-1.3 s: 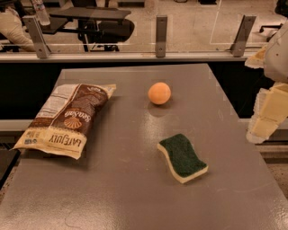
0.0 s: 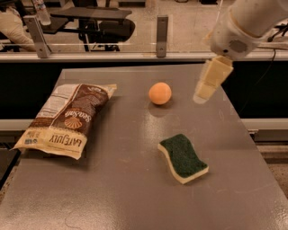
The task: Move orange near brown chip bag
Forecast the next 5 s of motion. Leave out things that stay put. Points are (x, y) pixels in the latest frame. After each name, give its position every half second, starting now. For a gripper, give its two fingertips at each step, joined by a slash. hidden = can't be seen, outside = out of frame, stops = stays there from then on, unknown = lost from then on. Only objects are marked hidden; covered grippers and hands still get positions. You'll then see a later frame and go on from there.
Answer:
orange: (159, 93) (159, 93) (159, 93) (159, 93) (159, 93) (159, 93) (159, 93) (159, 93) (159, 93) (150, 95) (133, 103)
robot gripper: (198, 101)/(205, 42) (182, 100)/(190, 48) (165, 99)/(175, 54) (154, 98)/(166, 58) (157, 101)/(166, 61) (161, 105)/(166, 66) (162, 108)/(165, 71) (160, 109)/(161, 79) (156, 105)/(157, 92) (148, 107)/(148, 94) (132, 115)/(132, 101)

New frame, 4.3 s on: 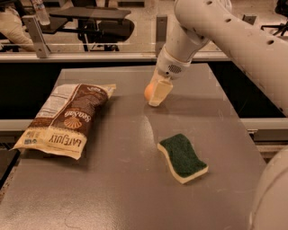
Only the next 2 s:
orange: (155, 93) (139, 100) (126, 105) (118, 108) (115, 109)
robot gripper: (153, 105)/(153, 92) (138, 112)/(137, 98) (126, 117)/(125, 103) (118, 120)/(118, 105) (115, 122)/(114, 106)

